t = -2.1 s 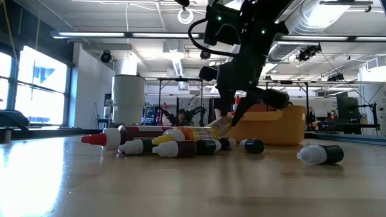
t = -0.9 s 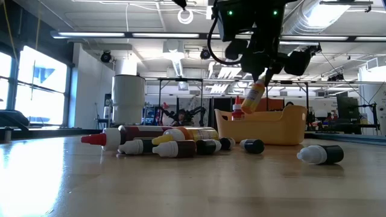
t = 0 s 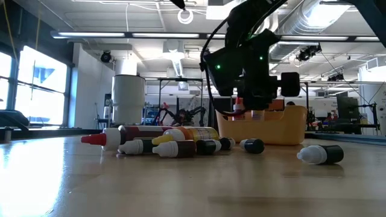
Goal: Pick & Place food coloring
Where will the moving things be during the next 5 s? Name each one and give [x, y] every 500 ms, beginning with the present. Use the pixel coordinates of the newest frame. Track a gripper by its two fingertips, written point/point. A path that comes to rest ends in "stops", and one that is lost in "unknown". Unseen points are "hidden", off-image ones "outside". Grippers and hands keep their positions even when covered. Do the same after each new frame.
large yellow food coloring bottle: [189, 137] [189, 137] [189, 137] [189, 137] [189, 137] [194, 137] [203, 138] [211, 127] [216, 71] [222, 61] [228, 83]
small brown dropper bottle: [176, 149] [176, 149] [176, 149] [176, 149] [176, 149] [188, 150] [206, 151] [209, 152] stops
small dark green dropper bottle: [209, 147] [209, 147] [209, 147] [209, 147] [209, 147] [213, 147] [222, 147] [234, 147] stops
robot's left gripper: [181, 6]/[184, 8] [181, 6]/[184, 8] [180, 7]/[184, 9] [146, 22]/[147, 23] [103, 31]/[103, 33] [94, 47]/[95, 50] [94, 48]/[95, 50] [95, 48]/[96, 50] [105, 44]/[109, 45] [114, 40]/[118, 41] [121, 36]/[126, 36]
robot's right gripper: [263, 101]/[254, 101] [264, 101]/[252, 100] [274, 87]/[261, 85] [265, 84]/[254, 79] [203, 87]/[185, 82] [176, 141]/[160, 128] [190, 149]/[177, 140] [196, 149]/[186, 142] [188, 52]/[183, 49] [212, 37]/[215, 39] [221, 83]/[226, 84]

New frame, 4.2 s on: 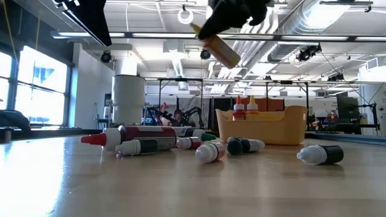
large yellow food coloring bottle: [218, 48] [224, 70] [230, 91] [236, 113] [237, 118] stops
large dark red food coloring bottle: [133, 138] [133, 138] [133, 138] [133, 138] [133, 138] [133, 138] [133, 138] [133, 138] [135, 138] [139, 137] [141, 137]
robot's left gripper: [108, 43]/[112, 44] [116, 39]/[121, 39] [121, 36]/[126, 36] [121, 36]/[126, 36] [121, 36]/[126, 36] [120, 37]/[126, 37] [142, 68]/[149, 62] [99, 44]/[100, 37] [97, 113]/[100, 111] [112, 135]/[115, 137] [116, 129]/[120, 131]
robot's right gripper: [199, 36]/[198, 35] [225, 59]/[229, 60] [222, 90]/[226, 90] [221, 96]/[226, 96] [220, 98]/[226, 97] [222, 25]/[221, 27] [227, 44]/[225, 46] [233, 53]/[229, 55] [234, 50]/[229, 53] [235, 54]/[230, 57] [237, 60]/[232, 63]

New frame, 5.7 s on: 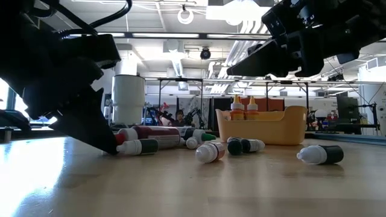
robot's left gripper: [112, 149]/[117, 152] [104, 155]/[109, 158] [95, 124]/[97, 122] [107, 96]/[110, 87] [128, 76]/[132, 64] [142, 65]/[147, 53] [141, 68]/[146, 58] [144, 63]/[151, 52] [125, 82]/[135, 72] [116, 114]/[127, 115] [120, 127]/[133, 129]

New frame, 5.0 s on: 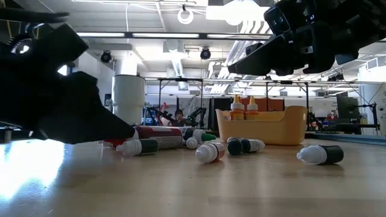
large dark red food coloring bottle: [146, 137] [146, 137] [147, 137] [182, 78] [191, 60] [209, 79] [227, 88] [244, 65] [254, 40] [242, 72] [234, 100]
robot's left gripper: [120, 127]/[133, 129] [122, 134]/[135, 136] [126, 134]/[132, 135] [165, 61]/[173, 61] [180, 45]/[184, 45] [200, 65]/[204, 66] [215, 77]/[218, 77] [235, 71]/[239, 70] [238, 25]/[241, 22] [229, 67]/[231, 65] [223, 91]/[225, 90]
robot's right gripper: [236, 67]/[229, 68] [236, 67]/[229, 68] [236, 67]/[229, 68] [236, 67]/[229, 68] [238, 64]/[231, 67] [290, 38]/[278, 46] [303, 32]/[290, 40] [301, 43]/[289, 49] [306, 31]/[293, 39] [315, 19]/[299, 30] [315, 24]/[300, 34]

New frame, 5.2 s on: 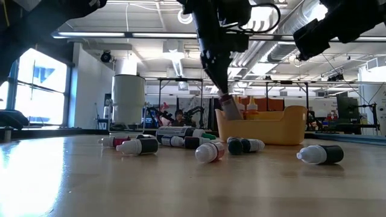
large dark red food coloring bottle: [231, 111] [230, 113] [230, 113] [229, 114] [228, 114] [226, 116] [227, 118] [230, 118] stops
robot's left gripper: [224, 93]/[226, 93] [222, 95]/[224, 96] [222, 95]/[224, 96] [223, 95]/[225, 96] [224, 95]/[225, 96] [229, 96]/[232, 97] [229, 104]/[232, 106] [229, 78]/[231, 79] [193, 53]/[195, 52] [190, 35]/[189, 31] [146, 31]/[146, 27]
robot's right gripper: [312, 34]/[297, 42] [288, 70]/[277, 75] [253, 97]/[254, 95] [239, 112]/[240, 111] [236, 120]/[236, 120] [235, 120]/[235, 120] [237, 124]/[237, 124] [237, 113]/[237, 113] [254, 49]/[254, 49] [248, 41]/[246, 43] [235, 79]/[230, 81]

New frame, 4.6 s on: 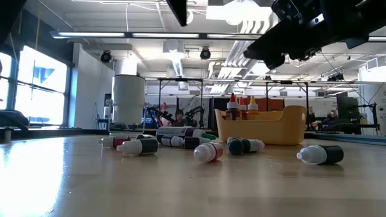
large green food coloring bottle: [183, 136] [183, 136] [183, 136] [182, 136] [181, 136] [207, 120] [239, 101] [266, 91] [272, 113] [274, 115] [275, 116]
robot's left gripper: [183, 26]/[183, 23] [156, 28]/[155, 20] [157, 53]/[155, 46] [157, 53]/[155, 45] [157, 53]/[155, 45] [156, 53]/[156, 45] [156, 53]/[156, 43] [156, 53]/[156, 44] [156, 55]/[157, 46] stops
robot's right gripper: [248, 49]/[244, 52] [225, 90]/[222, 91] [196, 120]/[200, 117] [195, 134]/[200, 131] [198, 138]/[201, 136] [199, 104]/[200, 103] [262, 66]/[259, 64] [286, 90]/[280, 87] [288, 108]/[281, 103] stops

